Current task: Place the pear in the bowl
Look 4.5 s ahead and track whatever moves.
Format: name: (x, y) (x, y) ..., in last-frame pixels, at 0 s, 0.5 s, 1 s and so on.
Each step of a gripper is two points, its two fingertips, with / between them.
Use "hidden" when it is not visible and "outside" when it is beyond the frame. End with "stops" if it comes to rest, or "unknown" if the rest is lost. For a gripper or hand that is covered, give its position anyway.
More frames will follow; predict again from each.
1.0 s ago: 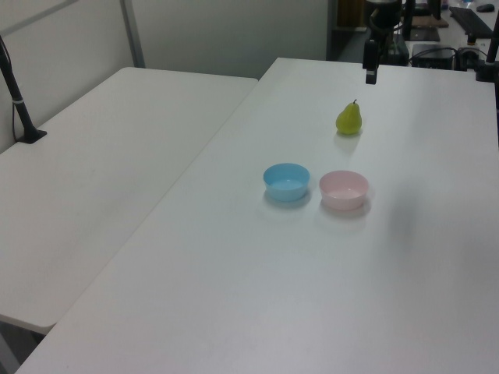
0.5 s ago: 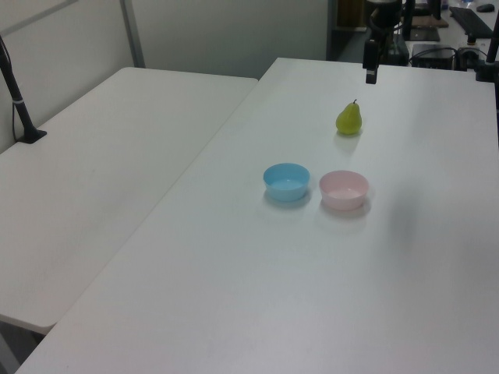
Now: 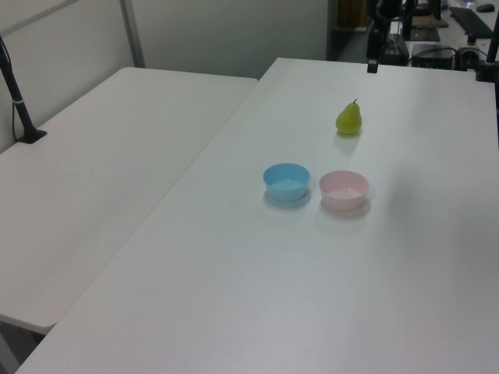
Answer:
green pear: (349, 119) (349, 119) (349, 119) (349, 119) (348, 121) (346, 113) (347, 118) (345, 156) (343, 177) (342, 185)
gripper: (379, 55)/(372, 72) (370, 65)/(365, 81) (367, 84)/(361, 100) (355, 105)/(349, 122) (350, 113)/(346, 126) (348, 105)/(344, 118) (347, 108)/(346, 120) (347, 147)/(344, 162) (343, 168)/(340, 184) (342, 168)/(337, 189)

